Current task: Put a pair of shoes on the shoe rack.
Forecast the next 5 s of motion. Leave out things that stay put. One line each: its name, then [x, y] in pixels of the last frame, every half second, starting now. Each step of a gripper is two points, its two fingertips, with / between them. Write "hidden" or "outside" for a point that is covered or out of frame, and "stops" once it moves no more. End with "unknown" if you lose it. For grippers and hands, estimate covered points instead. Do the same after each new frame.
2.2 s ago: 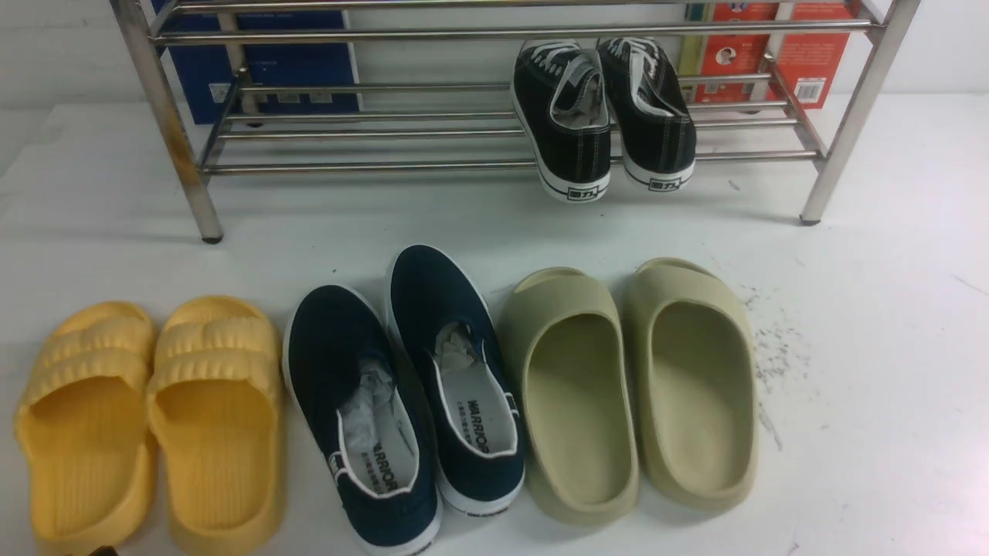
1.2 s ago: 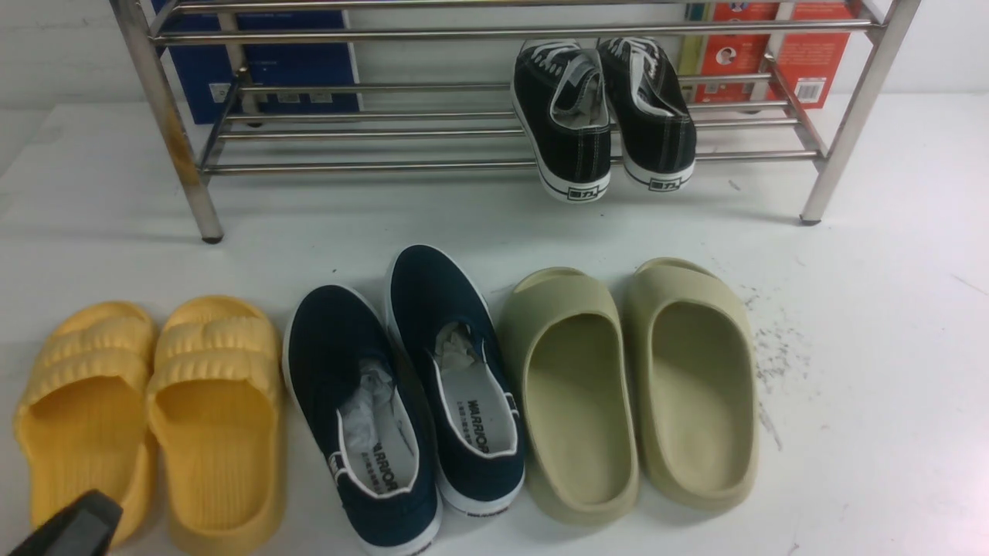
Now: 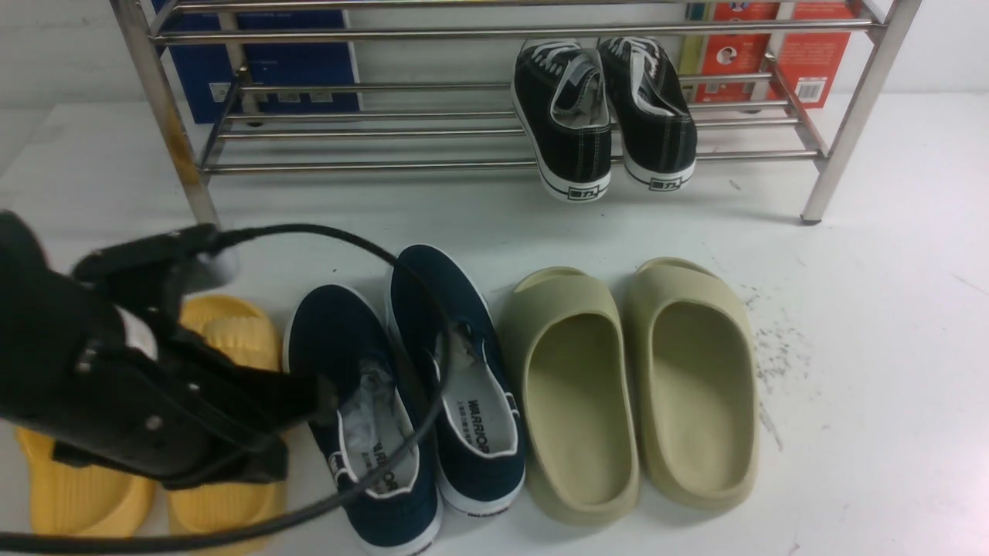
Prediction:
navy slip-on shoe: [362, 419] [362, 419] [360, 419] [350, 395] [326, 318] [310, 236] [338, 177] [372, 137] [382, 126] stops
navy slip-on shoe: [457, 378] [457, 378] [457, 378] [470, 382] [453, 391] [400, 397] stops
robot's left gripper: [268, 465]/[268, 465] [310, 485]/[356, 474] [323, 485]/[364, 473] [303, 468]/[308, 467] [291, 311]/[296, 311] [245, 262]/[249, 261] [283, 214]/[286, 214] [337, 165]/[340, 164] [343, 148]/[346, 147] [342, 142]/[351, 139] [318, 124]/[346, 114]

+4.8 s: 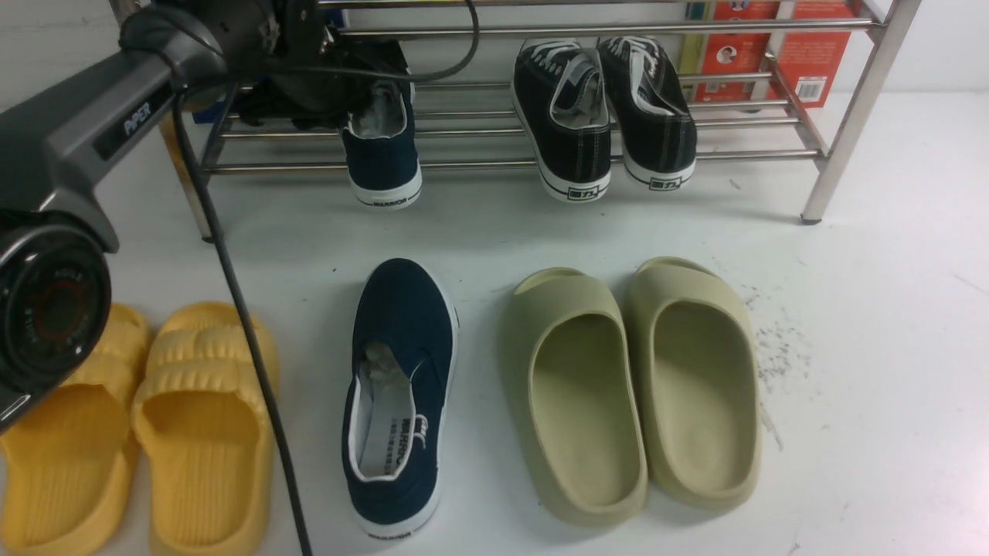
navy slip-on shoe: [400, 397] [400, 397] [400, 397] [400, 397] [400, 397] [400, 397] [400, 397] [400, 397] [405, 360] [457, 221] [457, 191]
robot's left gripper: [332, 118]/[356, 109] [307, 129]/[326, 124] [395, 224]/[395, 224] [365, 198]/[365, 198] [345, 212]/[345, 212] [307, 241]/[307, 241] [324, 400]/[343, 398] [342, 457]/[377, 454] [357, 413]/[359, 413] [412, 280]/[414, 280] [446, 234]/[448, 234]

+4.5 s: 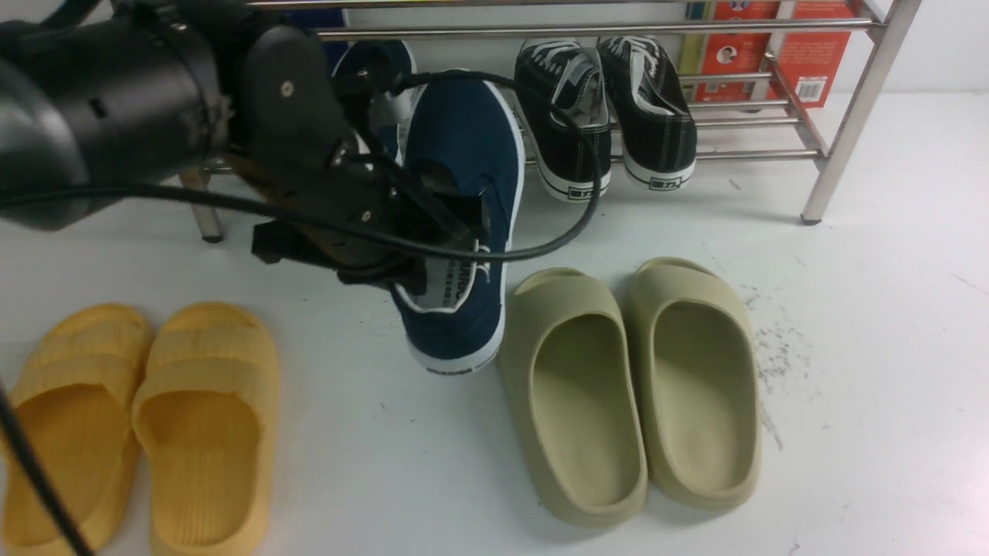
navy slip-on shoe: [457, 221] [457, 191] [457, 161] [457, 131] [465, 124] [463, 126] [461, 122] [466, 117] [467, 127] [467, 141] [467, 147]
robot's left gripper: [412, 280]/[414, 280] [446, 234]/[448, 234] [424, 204]/[426, 204] [428, 180]/[429, 179] [439, 166]/[440, 166] [433, 178]/[434, 178] [432, 172]/[434, 171] [436, 162]/[438, 162] [435, 153]/[441, 152] [432, 134]/[455, 129] [398, 130]/[430, 124]

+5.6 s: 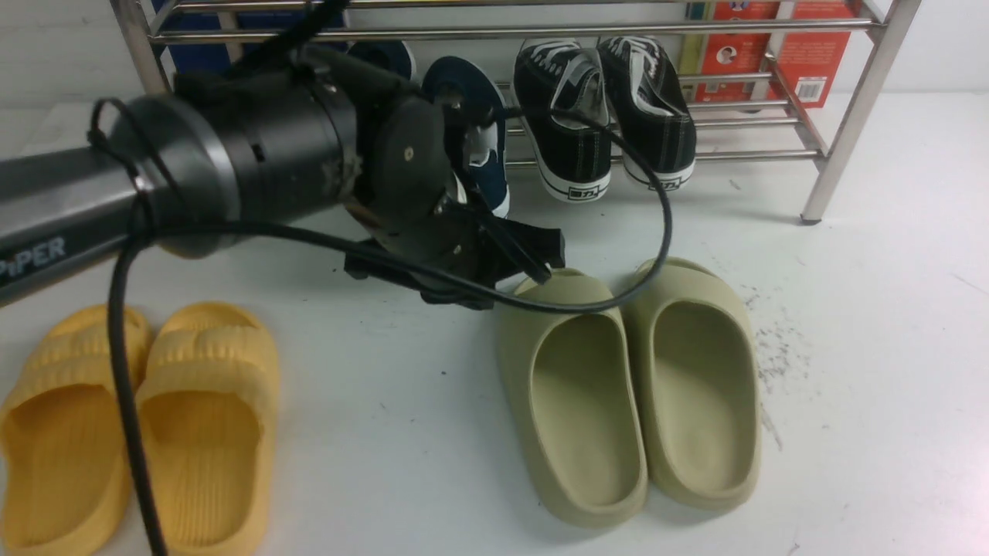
navy slip-on shoe: [467, 147] [466, 142] [461, 129] [456, 119] stops
robot's left gripper: [482, 297]/[482, 297] [498, 235]/[498, 235] [486, 186]/[486, 186] [487, 174]/[487, 174] [494, 162]/[494, 162] [469, 221]/[469, 221] [463, 174]/[463, 174] [446, 200]/[446, 200] [321, 317]/[321, 317] [228, 410]/[229, 410] [213, 421]/[213, 421]

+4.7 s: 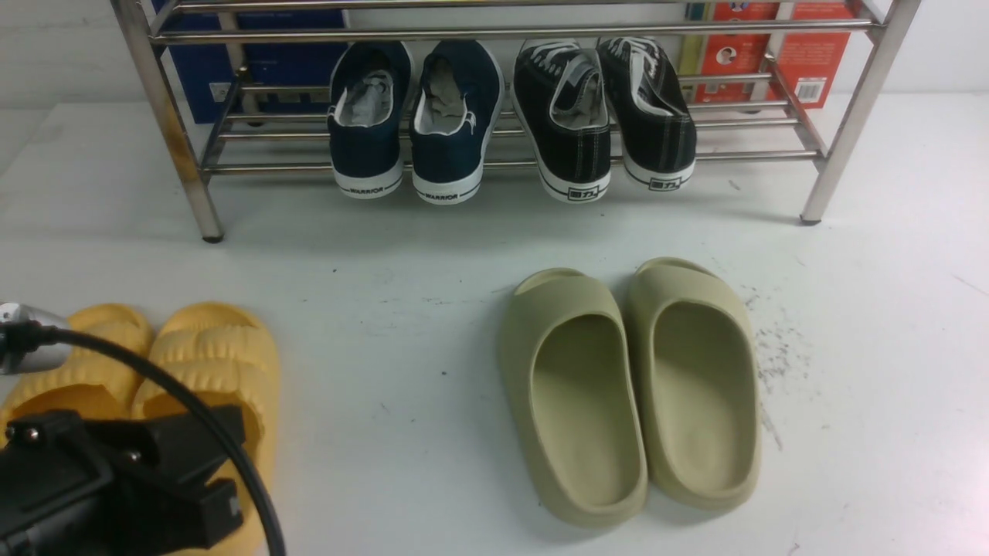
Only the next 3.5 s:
robot's left gripper: [225, 423]/[226, 423] [154, 436]/[154, 436] [48, 550]/[48, 550] outside outside outside stops

